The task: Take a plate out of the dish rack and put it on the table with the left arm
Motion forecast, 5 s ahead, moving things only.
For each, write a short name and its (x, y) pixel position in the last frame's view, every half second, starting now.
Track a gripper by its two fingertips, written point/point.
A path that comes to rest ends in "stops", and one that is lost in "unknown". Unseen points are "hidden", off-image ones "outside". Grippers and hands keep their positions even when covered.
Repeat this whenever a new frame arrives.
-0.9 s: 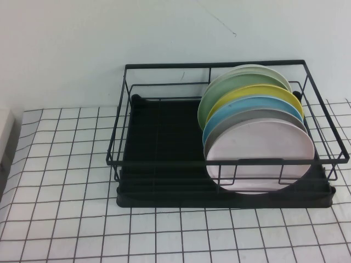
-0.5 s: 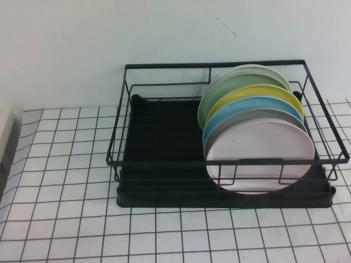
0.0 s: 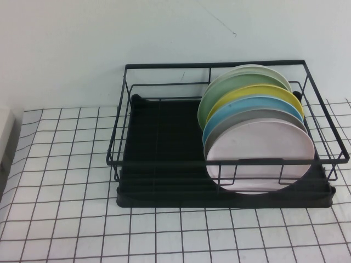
pink plate: (260, 156) (260, 156) (260, 156) (260, 156) (260, 156) (260, 156) (260, 156) (260, 156) (261, 155) (269, 118) (266, 173)
robot's left gripper: outside outside outside (35, 228)/(35, 228) (109, 137)/(109, 137) (212, 130)/(214, 132) (226, 128)/(232, 148) (235, 125)/(241, 143) (241, 128)/(244, 134) (246, 85)/(249, 91) (237, 113)/(241, 117)

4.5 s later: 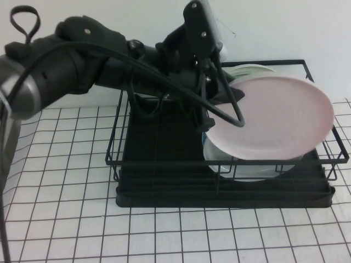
pink plate: (269, 118) (266, 173) (262, 228) (259, 252) (256, 255) (253, 258) stops
robot's left gripper: (246, 85)/(249, 91) (237, 113)/(241, 117) (245, 221)/(248, 224) (242, 225)/(246, 228) (220, 204)/(243, 223) (233, 176)/(234, 177) (213, 160)/(214, 160) (185, 183)/(186, 183) (95, 180)/(96, 180) outside outside

